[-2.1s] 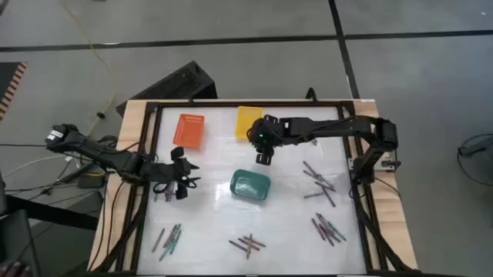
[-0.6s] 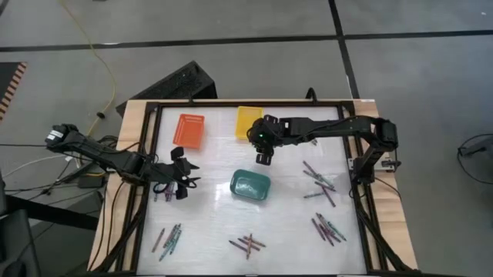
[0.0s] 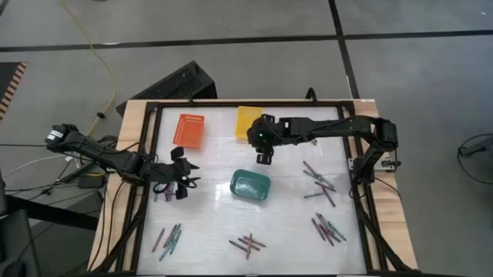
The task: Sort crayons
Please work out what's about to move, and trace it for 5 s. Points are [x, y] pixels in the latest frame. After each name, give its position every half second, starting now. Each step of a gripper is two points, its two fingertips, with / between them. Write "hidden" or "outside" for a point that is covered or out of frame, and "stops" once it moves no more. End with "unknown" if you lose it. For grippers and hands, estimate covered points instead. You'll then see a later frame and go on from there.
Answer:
right gripper: [255, 135]/[255, 145] [253, 133]/[251, 144] [275, 134]/[273, 145] [299, 124]/[297, 134] [310, 124]/[307, 134] [307, 125]/[307, 135] [308, 124]/[308, 134] [307, 126]/[307, 135] [306, 127]/[307, 135] stops

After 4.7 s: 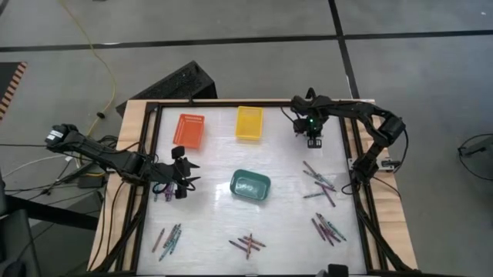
left gripper: [200, 167]/[201, 177] [200, 167]/[201, 177] [200, 167]/[201, 177] [200, 167]/[201, 177] [200, 167]/[201, 177] [195, 173]/[195, 183] [180, 181]/[177, 191] [169, 189]/[164, 197] [169, 190]/[163, 196] [172, 188]/[167, 193] [175, 186]/[172, 189]
right gripper: [306, 129]/[307, 135] [304, 131]/[305, 135] [303, 130]/[304, 133] [287, 131]/[288, 134] [259, 169]/[260, 172] [249, 180]/[250, 183] [249, 183]/[249, 186] stops

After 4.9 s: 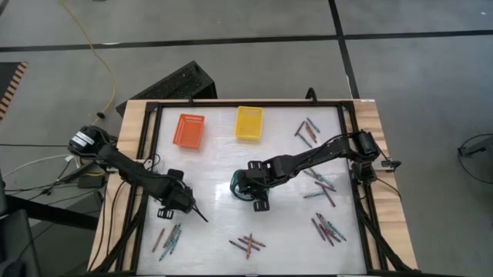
green crayon: hidden hidden [197, 176] [208, 168] [216, 162] [220, 160] [220, 160] hidden [216, 161] [216, 162] hidden
left gripper: [174, 187]/[171, 190] [177, 184]/[174, 187] [179, 179]/[177, 182] [184, 167]/[184, 170] [194, 144]/[195, 147] [188, 126]/[190, 129] [186, 127]/[190, 130] [189, 128]/[195, 134] [197, 133]/[203, 139] [208, 150]/[216, 152] [213, 158]/[222, 155]
right gripper: [249, 182]/[250, 189] [249, 182]/[250, 190] [248, 181]/[250, 189] [243, 171]/[245, 179] [231, 151]/[231, 160] [220, 149]/[220, 158] [218, 155]/[218, 163] [228, 159]/[229, 168] [242, 165]/[244, 173] [255, 170]/[257, 178] [268, 175]/[270, 184]

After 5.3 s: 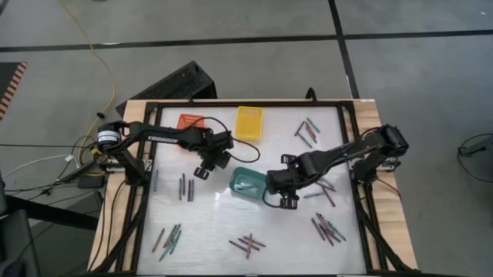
left gripper: [213, 162]/[223, 158] [215, 164]/[223, 161] [217, 165]/[221, 162] [217, 164]/[220, 162] [227, 163]/[230, 162] [240, 175]/[243, 173] [242, 182]/[245, 180] [242, 185]/[247, 181] [237, 183]/[245, 177] [226, 177]/[234, 169] [210, 202]/[218, 197]
right gripper: [275, 180]/[277, 189] [278, 183]/[280, 192] [277, 182]/[279, 192] [278, 183]/[280, 192] [289, 187]/[292, 196] [305, 198]/[310, 206] [312, 207]/[319, 213] [314, 209]/[321, 215] [313, 206]/[319, 213] [310, 198]/[314, 206] [312, 193]/[314, 202]

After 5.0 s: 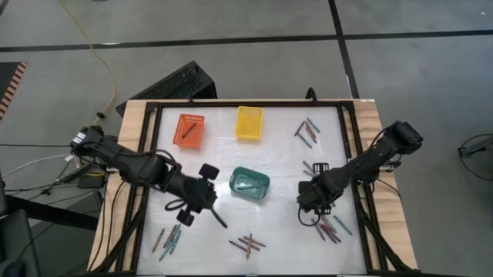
green crayon: hidden hidden hidden hidden hidden hidden [283, 202] [256, 189] [242, 187] [244, 188] [246, 189]
left gripper: [210, 202]/[218, 197] [206, 213]/[213, 206] [203, 214]/[211, 206] [203, 214]/[211, 206] [203, 213]/[210, 205] [202, 212]/[209, 204] [200, 210]/[207, 202] [196, 211]/[203, 202] [192, 221]/[199, 212] [206, 232]/[211, 223] [213, 241]/[219, 232]
right gripper: [312, 193]/[314, 202] [311, 191]/[313, 200] [311, 192]/[313, 199] [311, 194]/[312, 197] [306, 195]/[307, 198] [297, 195]/[298, 198] [284, 199]/[285, 202] [257, 188]/[257, 191] [241, 185]/[242, 188] [244, 185]/[245, 188] [246, 186]/[246, 189]

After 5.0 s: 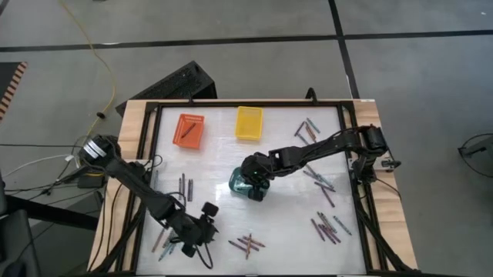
dark purple crayon: [238, 245] [238, 245] [238, 245] [238, 245] [238, 245] [229, 236] [218, 212] [211, 173] [212, 136] hidden hidden
orange crayon: [249, 246] [249, 246] [249, 246] [249, 246] [249, 246] [246, 251] [246, 261] [246, 264] [245, 256] [245, 252] [245, 251]
left gripper: [213, 241]/[219, 232] [220, 249]/[226, 241] [230, 249]/[235, 240] [232, 249]/[237, 242] [235, 246]/[237, 243] [228, 237]/[230, 234] [217, 214]/[219, 211] [208, 175]/[209, 172] [205, 137]/[205, 134] [193, 122]/[191, 119] [190, 124]/[186, 121]
right gripper: [246, 186]/[246, 189] [245, 184]/[247, 192] [246, 183]/[247, 192] [260, 184]/[260, 193] [270, 190]/[270, 199] [275, 194]/[274, 204] [277, 199]/[277, 209] [281, 207]/[281, 217] [286, 210]/[285, 219] [295, 209]/[292, 218] [299, 201]/[296, 210]

